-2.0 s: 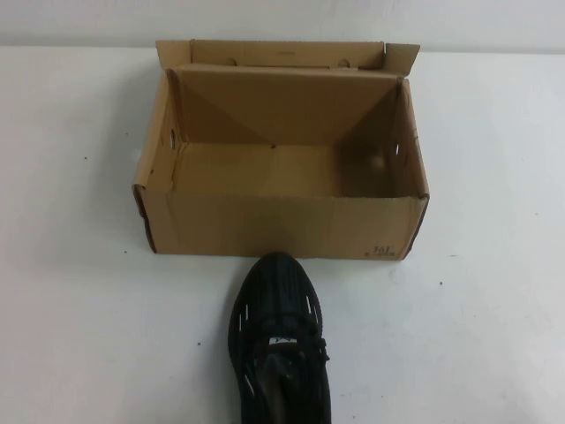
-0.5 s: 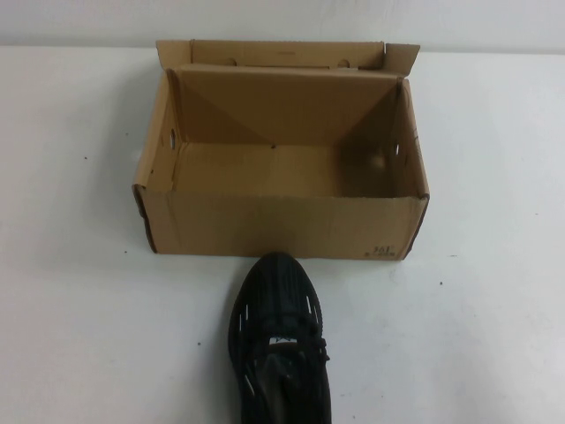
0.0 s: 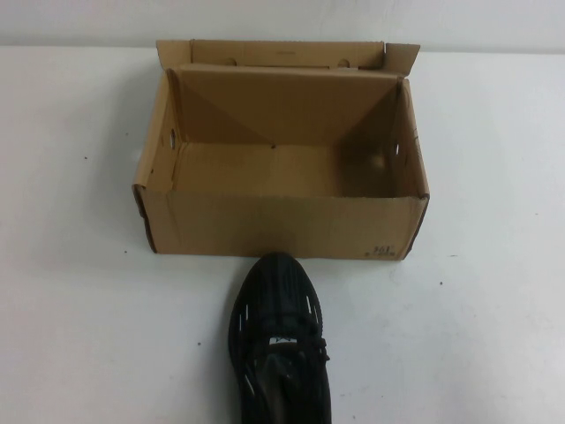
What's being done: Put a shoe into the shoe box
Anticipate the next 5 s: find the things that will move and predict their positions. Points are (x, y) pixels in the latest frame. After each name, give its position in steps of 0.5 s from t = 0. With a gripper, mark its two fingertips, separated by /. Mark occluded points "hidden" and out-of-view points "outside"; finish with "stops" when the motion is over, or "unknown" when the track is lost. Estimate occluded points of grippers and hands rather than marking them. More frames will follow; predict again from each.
black sneaker: (280, 346) (280, 346) (280, 346) (280, 346) (280, 346) (280, 346) (280, 346) (280, 345) (229, 346) (169, 267) (138, 226)
robot's left gripper: outside outside outside outside outside outside outside outside (34, 328)/(34, 328) (22, 217)/(85, 262) (43, 185)/(106, 247)
robot's right gripper: outside outside outside outside (346, 295)/(353, 280) (285, 353)/(289, 308) (278, 366)/(281, 330) (277, 350)/(278, 347) (248, 315)/(249, 312) (193, 188)/(195, 187) (166, 154)/(168, 153)

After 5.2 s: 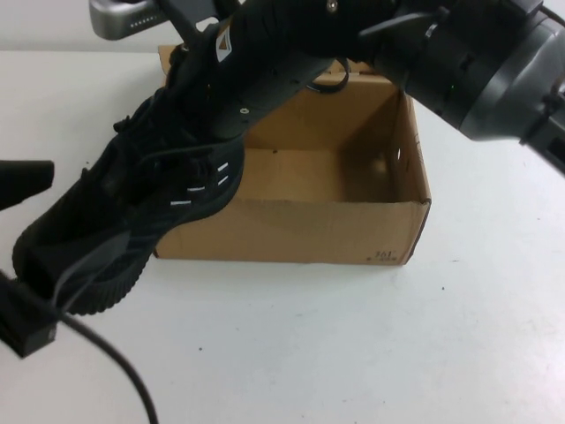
black sneaker: (128, 215) (148, 212) (169, 223) (162, 220) (156, 230) (158, 233) (165, 225) (168, 226) (177, 242) (216, 207) (269, 95)
robot's left gripper: (56, 173)/(117, 227) (115, 198)/(122, 205) (130, 200)/(137, 207) (127, 193)/(132, 203) (119, 210)/(123, 221) (120, 200)/(124, 211) (125, 191)/(129, 201) (126, 189)/(130, 199) (125, 190)/(130, 202) (84, 128)/(135, 159) (80, 174)/(81, 175)
robot's right gripper: (160, 146)/(163, 145) (166, 157)/(168, 156) (93, 111)/(141, 73) (149, 72)/outside (201, 198)/(211, 129) (285, 204)/(294, 144) (256, 207)/(268, 150) (213, 220)/(223, 177) (218, 206)/(219, 203) (246, 197)/(247, 195) (285, 66)/(286, 64)

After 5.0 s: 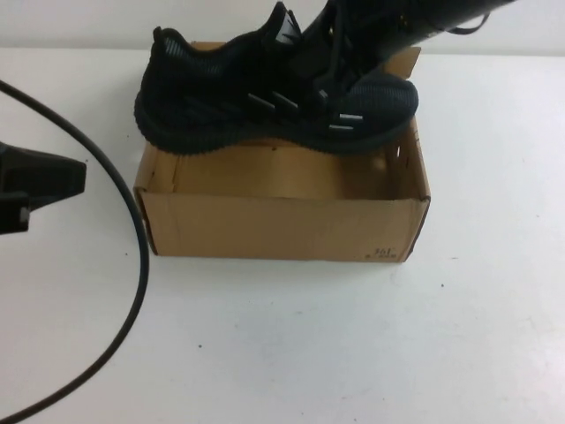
black sneaker: (269, 95) (269, 129) (279, 132) (280, 133) (283, 155) stops
robot's left gripper: (80, 174)/(81, 175) (81, 185)/(81, 186) (83, 192)/(83, 192) (83, 192)/(83, 192) (83, 192)/(83, 192) (63, 202)/(63, 202) outside outside outside outside outside
robot's right gripper: (285, 66)/(286, 64) (276, 103)/(277, 101) (286, 106)/(287, 104) (286, 111)/(287, 109) (277, 103)/(292, 90) outside outside outside outside outside outside

